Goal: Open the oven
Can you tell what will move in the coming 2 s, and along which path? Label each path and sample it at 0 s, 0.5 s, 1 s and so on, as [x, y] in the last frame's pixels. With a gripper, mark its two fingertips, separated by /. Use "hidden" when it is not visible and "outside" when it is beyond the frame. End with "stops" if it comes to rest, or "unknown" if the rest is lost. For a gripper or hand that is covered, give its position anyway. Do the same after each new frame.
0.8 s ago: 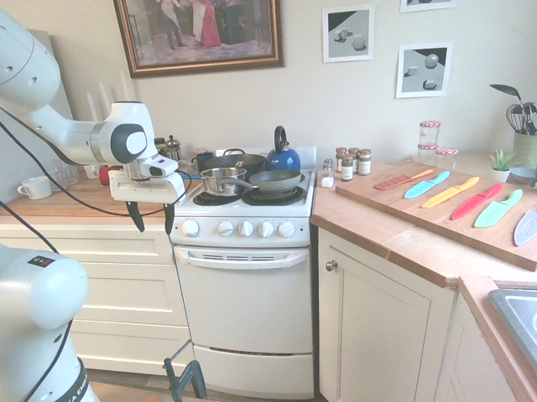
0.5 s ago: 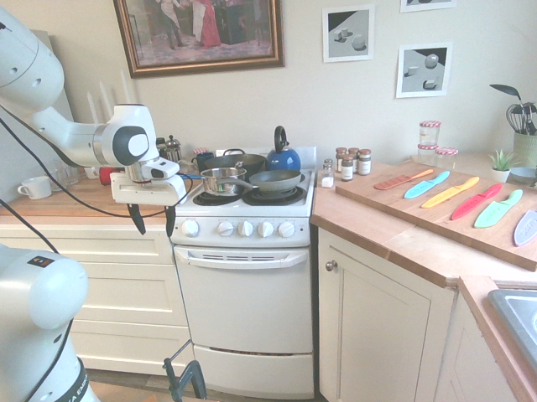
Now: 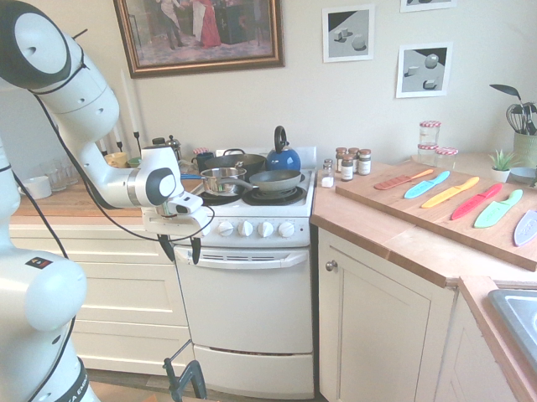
white oven door: [247, 299] [247, 299] [247, 299] [245, 303] [242, 309]
robot gripper: [173, 261]/[196, 265] [195, 258]/[217, 260] [210, 258]/[232, 260] [216, 276]/[238, 277] [221, 297]/[245, 298]

